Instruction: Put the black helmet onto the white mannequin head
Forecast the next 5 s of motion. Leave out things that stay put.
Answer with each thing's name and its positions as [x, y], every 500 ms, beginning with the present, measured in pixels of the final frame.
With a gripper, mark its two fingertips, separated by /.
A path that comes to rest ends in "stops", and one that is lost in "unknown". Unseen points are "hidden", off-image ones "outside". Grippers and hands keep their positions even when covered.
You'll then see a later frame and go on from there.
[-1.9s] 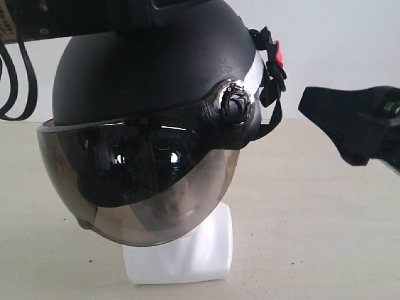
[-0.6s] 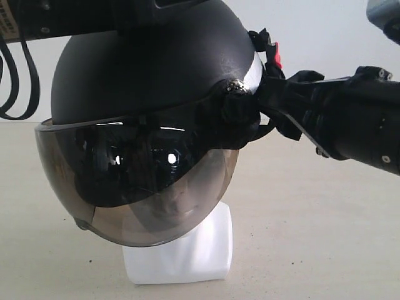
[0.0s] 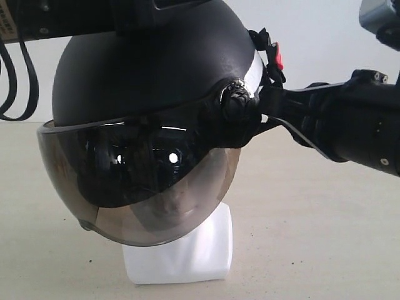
black helmet with tinted visor: [155, 116] [158, 117] [163, 116] [166, 116] [167, 115] [165, 116] [162, 118] stops
left gripper: [209, 1]/[203, 0] [209, 3]/[206, 0] [209, 5]/[207, 0] [209, 7]/[208, 1] [208, 8]/[208, 2] [201, 7]/[200, 2] [191, 5]/[190, 0] outside outside outside outside
right gripper: [259, 101]/[265, 92] [271, 97]/[275, 86] [270, 111]/[275, 103] [271, 112]/[275, 105] [272, 106]/[276, 97] [299, 80]/[304, 68] [331, 49]/[338, 35] [292, 22]/[295, 9] [210, 30]/[207, 13] [179, 47]/[173, 27] [160, 67]/[153, 43]

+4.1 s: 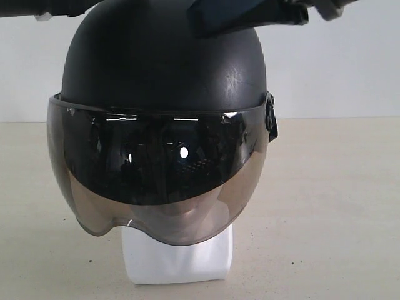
right gripper: [194, 31]/[189, 14] [175, 51]/[169, 30] [156, 71]/[149, 46] [138, 91]/[128, 62] [127, 115]/[108, 88] [116, 140]/[88, 113] [109, 155]/[76, 128] outside outside [316, 219]/[321, 204] outside

